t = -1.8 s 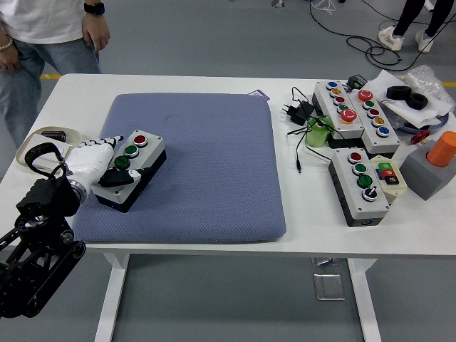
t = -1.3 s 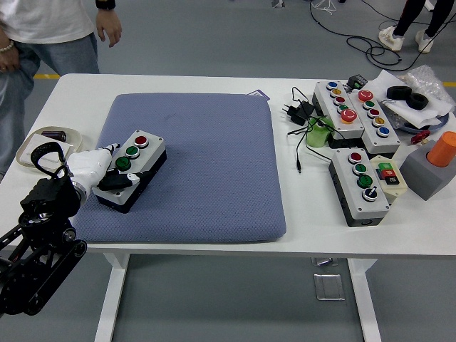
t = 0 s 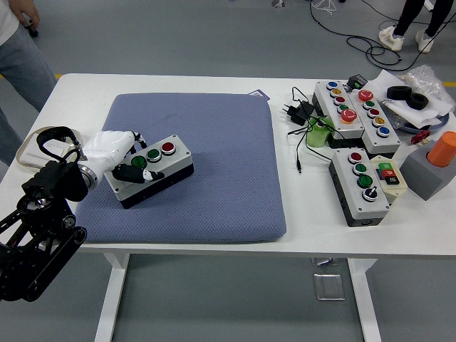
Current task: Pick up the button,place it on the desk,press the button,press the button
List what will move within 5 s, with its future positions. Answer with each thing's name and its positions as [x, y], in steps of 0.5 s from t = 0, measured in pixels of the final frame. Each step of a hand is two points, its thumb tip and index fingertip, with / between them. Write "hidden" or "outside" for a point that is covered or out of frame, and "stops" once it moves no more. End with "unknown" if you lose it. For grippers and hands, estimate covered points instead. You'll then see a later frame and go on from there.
grey push-button box: [149, 171] [178, 174] [196, 176] [193, 180] [191, 184] stops
white and black robot hand: [163, 175]/[145, 147] [188, 184]/[178, 149] [203, 188]/[200, 151] [199, 193]/[199, 156] [196, 196]/[199, 157] [193, 186]/[203, 136] [188, 156]/[191, 100] [180, 170]/[197, 153] [187, 173]/[203, 166] [189, 178]/[203, 171] [194, 180]/[211, 171]

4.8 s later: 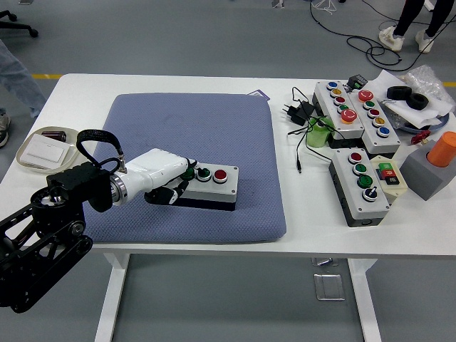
white and black robot hand: [187, 182]/[203, 173] [204, 177]/[222, 168] [210, 175]/[227, 168] [205, 184]/[221, 175] [202, 174]/[221, 164] [181, 107]/[176, 73] [111, 60]/[104, 46] [72, 82]/[79, 76] [57, 91]/[66, 88] [57, 99]/[69, 95] [56, 99]/[68, 96]

